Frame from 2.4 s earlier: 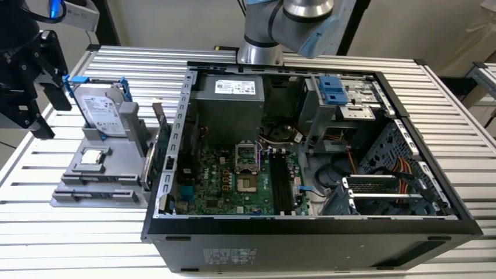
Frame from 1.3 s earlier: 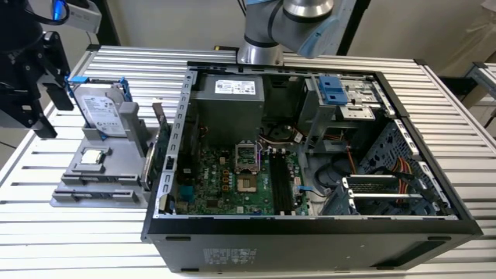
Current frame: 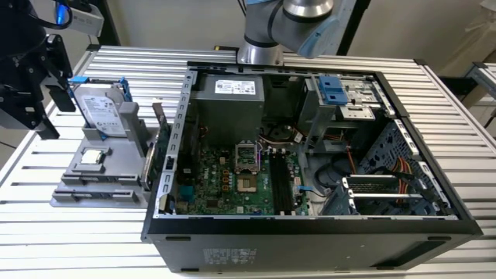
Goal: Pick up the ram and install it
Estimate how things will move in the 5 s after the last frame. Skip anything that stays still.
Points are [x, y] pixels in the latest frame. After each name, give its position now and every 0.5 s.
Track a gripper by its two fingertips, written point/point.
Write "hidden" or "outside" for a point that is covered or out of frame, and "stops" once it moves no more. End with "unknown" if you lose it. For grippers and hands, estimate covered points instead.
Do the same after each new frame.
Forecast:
gripper: [70, 98]/[44, 141] [71, 99]/[45, 142] [72, 100]/[45, 143] [72, 102]/[46, 144] [73, 103]/[47, 146] [74, 105]/[48, 147] [75, 106]/[48, 149] [76, 108]/[49, 150] [77, 109]/[50, 151] stops

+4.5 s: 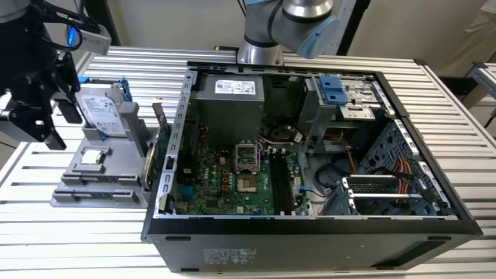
gripper: [77, 110]/[51, 152] [78, 112]/[52, 154] [79, 113]/[53, 155] [79, 115]/[54, 157] [80, 117]/[55, 158] [81, 118]/[56, 160] [82, 120]/[57, 161] [82, 122]/[56, 163] [82, 123]/[57, 164] stops

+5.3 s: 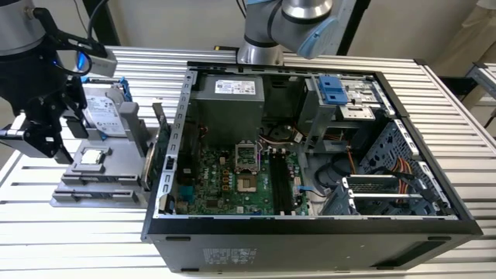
gripper: [84, 126]/[59, 167] [84, 127]/[60, 168] [84, 128]/[60, 169] [85, 129]/[61, 170] [86, 130]/[62, 171] [86, 132]/[63, 172] [87, 133]/[63, 174] [87, 134]/[64, 175] [87, 136]/[64, 177] stops

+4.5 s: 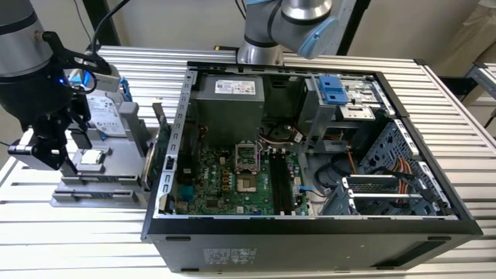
gripper: [87, 137]/[64, 178] [87, 139]/[64, 181] [87, 141]/[64, 183] [87, 143]/[64, 185] [87, 144]/[64, 186] [87, 145]/[64, 187] [87, 146]/[64, 188] [88, 147]/[65, 189] [88, 149]/[66, 191] stops

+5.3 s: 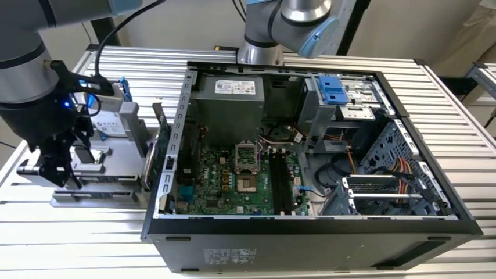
gripper: [90, 152]/[69, 194] [91, 153]/[69, 195] [91, 154]/[70, 196] [92, 156]/[71, 197] [92, 158]/[72, 199] [93, 160]/[72, 201] [93, 162]/[72, 204] [93, 164]/[73, 206] [95, 167]/[76, 208] stops

